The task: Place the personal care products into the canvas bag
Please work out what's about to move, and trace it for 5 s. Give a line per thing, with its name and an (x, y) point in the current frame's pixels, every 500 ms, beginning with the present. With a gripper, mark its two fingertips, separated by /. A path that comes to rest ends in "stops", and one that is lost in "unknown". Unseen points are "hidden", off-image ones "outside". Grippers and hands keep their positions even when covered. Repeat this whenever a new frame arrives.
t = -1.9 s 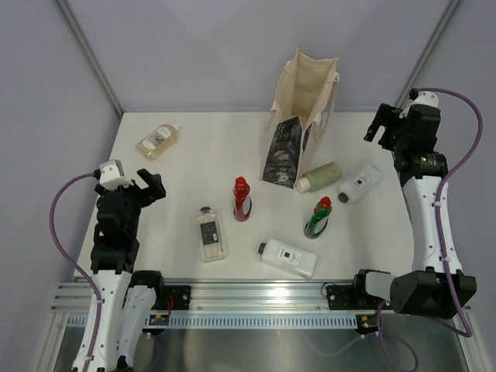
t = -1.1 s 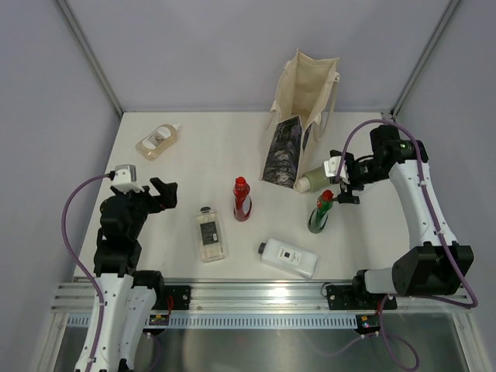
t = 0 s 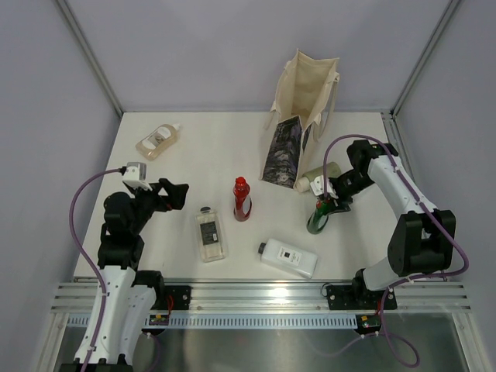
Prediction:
green dish soap bottle: (319, 215) (308, 202) (298, 132) (302, 73) (301, 87) (299, 102) (298, 109) stops
red dish soap bottle: (242, 201) (242, 201) (242, 201) (242, 201) (242, 201) (242, 201) (242, 200) (242, 198) (239, 185) (243, 192) (243, 187)
robot's left gripper: (162, 183)/(187, 184) (164, 184)/(187, 185) (165, 184)/(188, 184) (167, 184)/(189, 183) (171, 186)/(192, 183) (203, 194)/(225, 200) (228, 199)/(252, 210) (239, 185)/(249, 188) (232, 169)/(240, 175) (243, 177)/(248, 184) (243, 169)/(249, 177)
robot's right gripper: (324, 214)/(317, 199) (310, 211)/(308, 197) (295, 125)/(301, 114) (301, 38)/(316, 30) (297, 85)/(310, 79) (291, 79)/(312, 66) (313, 90)/(335, 73) (308, 161)/(319, 143) (277, 201)/(283, 182) (252, 201)/(253, 179) (242, 200)/(241, 193)

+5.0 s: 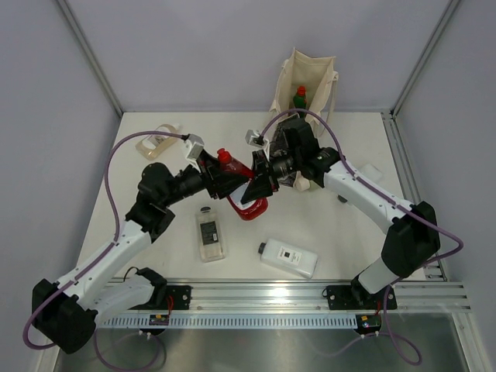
red dish soap bottle: (243, 187) (255, 159) (288, 97) (297, 85) (291, 108) (290, 121) stops
clear bottle with dark label: (210, 235) (210, 235) (210, 235) (210, 235) (210, 235) (213, 234) (217, 227) (221, 198) (232, 182) (235, 178) (239, 171)
robot's left gripper: (242, 167)/(248, 176) (204, 142)/(227, 157) (180, 171)/(207, 173) (173, 201)/(197, 193) (188, 216)/(213, 206) (201, 227)/(227, 225) (211, 223)/(231, 222) (214, 191)/(227, 184) (227, 177)/(235, 166) (228, 175)/(235, 162) (211, 166)/(222, 154)
robot's right gripper: (241, 198)/(240, 194) (250, 159)/(251, 153) (290, 61)/(299, 60) (290, 94)/(299, 95) (282, 86)/(305, 86) (301, 80)/(325, 72) (298, 142)/(307, 122) (260, 205)/(272, 189) (230, 188)/(249, 178) (228, 185)/(238, 181) (232, 184)/(240, 178)

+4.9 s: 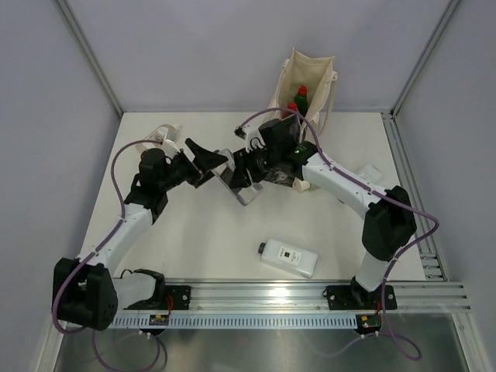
red dish soap bottle: (290, 124) hidden (290, 124) hidden (301, 122) stops
clear bottle with dark label: (237, 177) (257, 121) (305, 67) (292, 90) hidden hidden hidden hidden hidden hidden hidden
amber soap bottle: (158, 140) (158, 140) (158, 140) (158, 140) (158, 140) (158, 140) (159, 140) (163, 142) (180, 151) (184, 157) (180, 157)
robot's left gripper: (216, 170)/(226, 157) (175, 158)/(195, 150) (160, 166)/(182, 157) (153, 166)/(178, 161) (145, 160)/(171, 159) (144, 136)/(168, 140) (143, 132)/(167, 135) (145, 144)/(166, 147) (178, 157)/(197, 166) (168, 167)/(192, 166) (169, 151)/(191, 143)
robot's right gripper: (231, 185)/(239, 180) (252, 130)/(258, 125) (296, 72)/(308, 73) (284, 99)/(295, 103) (278, 92)/(296, 90) (298, 123)/(312, 111) (304, 131)/(317, 121) (311, 128)/(322, 120) (311, 134)/(321, 125) stops

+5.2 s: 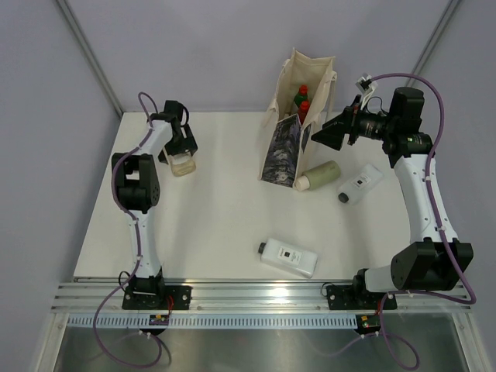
amber soap bottle: (180, 157) (180, 157) (186, 163) (207, 184) (217, 199) (225, 206) (225, 206) (224, 208) (234, 217) (245, 223) (248, 216)
robot's left gripper: (168, 163)/(190, 155) (170, 170)/(191, 162) (178, 172)/(199, 166) (200, 187)/(216, 180) (207, 199)/(219, 192) (193, 202)/(207, 196) (159, 208)/(181, 199) (157, 214)/(180, 204) stops
robot's right gripper: (312, 136)/(322, 126) (312, 138)/(321, 128) (308, 134)/(313, 117) (234, 155)/(250, 151) (250, 202)/(243, 179) (254, 218)/(237, 197) (239, 212)/(219, 197) (237, 213)/(215, 203) (248, 222)/(228, 213) (255, 233)/(235, 222) (251, 229)/(239, 215)

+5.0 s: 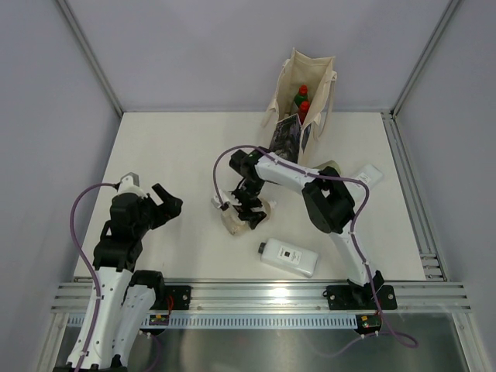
amber soap bottle: (248, 216) (243, 150) (304, 67) (294, 97) (284, 124) hidden hidden hidden hidden hidden hidden
large white bottle, black cap: (288, 257) (288, 257) (288, 257) (288, 257) (288, 257) (288, 257) (285, 251) (275, 236) (266, 229) stops
robot's left gripper: (159, 212)/(180, 200) (163, 202)/(182, 190) (173, 197)/(189, 185) (208, 196)/(229, 201) (257, 212)/(264, 240) (288, 240)/(279, 267) (287, 246)/(282, 265) (260, 228)/(266, 242) (263, 227)/(266, 235) (262, 224)/(264, 228) (251, 201)/(254, 207)
robot's right gripper: (251, 228)/(239, 213) (234, 167)/(234, 149) (294, 54)/(311, 60) (283, 92)/(303, 97) (300, 79)/(319, 66) (314, 143)/(327, 131) (321, 155)/(334, 142) (323, 182)/(330, 159) (295, 236)/(283, 209) (276, 221)/(270, 208) (277, 224)/(272, 209)

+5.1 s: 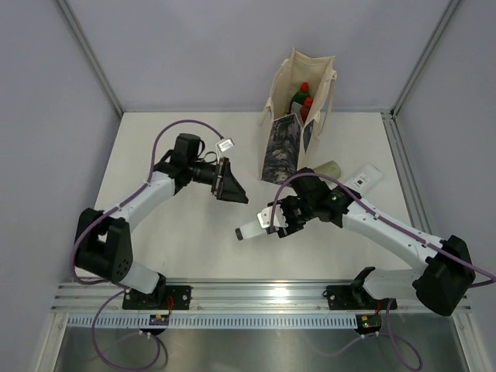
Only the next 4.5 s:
large white bottle, black cap: (264, 226) (272, 149) (294, 75) (295, 106) (287, 127) stops
olive green bottle, cream cap: (319, 177) (319, 177) (319, 177) (319, 177) (319, 177) (319, 177) (319, 177) (319, 179) (320, 188) (320, 194)
robot's left gripper: (246, 194)/(249, 200) (200, 165)/(219, 175) (182, 180)/(205, 186) (177, 188)/(201, 192) (178, 189)/(201, 192) (181, 190)/(203, 193) (182, 188)/(205, 192) stops
robot's right gripper: (279, 227)/(273, 213) (274, 149)/(282, 138) (294, 76)/(306, 80) (285, 92)/(303, 100) (277, 90)/(298, 85) (318, 169)/(314, 141) (327, 197)/(318, 174) (322, 192)/(312, 170) (314, 202)/(307, 192) (305, 209)/(300, 197)

